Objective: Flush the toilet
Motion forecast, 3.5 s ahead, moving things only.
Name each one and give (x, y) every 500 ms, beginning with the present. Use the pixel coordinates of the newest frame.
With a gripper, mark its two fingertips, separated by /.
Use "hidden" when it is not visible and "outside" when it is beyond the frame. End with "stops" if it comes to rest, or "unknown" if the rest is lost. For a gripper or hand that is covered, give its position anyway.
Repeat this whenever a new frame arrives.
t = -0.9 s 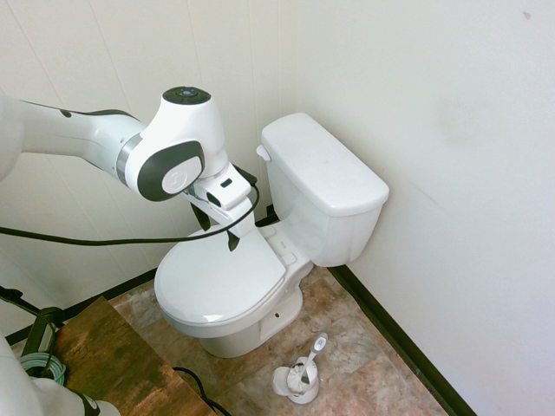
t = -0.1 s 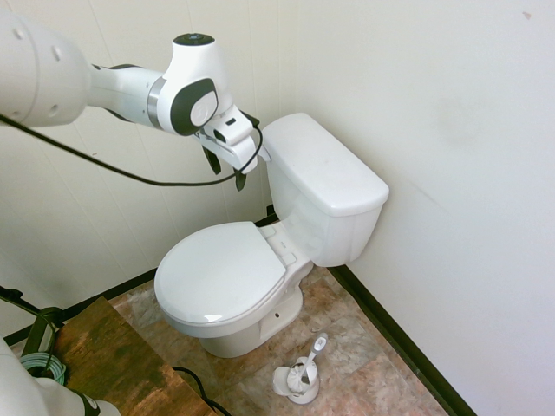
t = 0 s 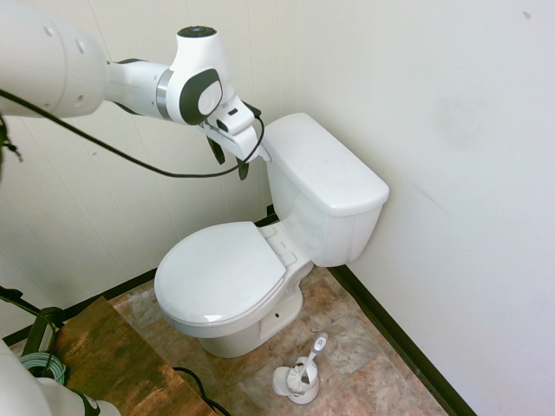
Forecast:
robot gripper: (222, 165)/(242, 180) (235, 141)/(252, 155) (248, 141)/(262, 152) (253, 145)/(262, 151) (257, 148)/(262, 150) (259, 151)/(262, 151) stops

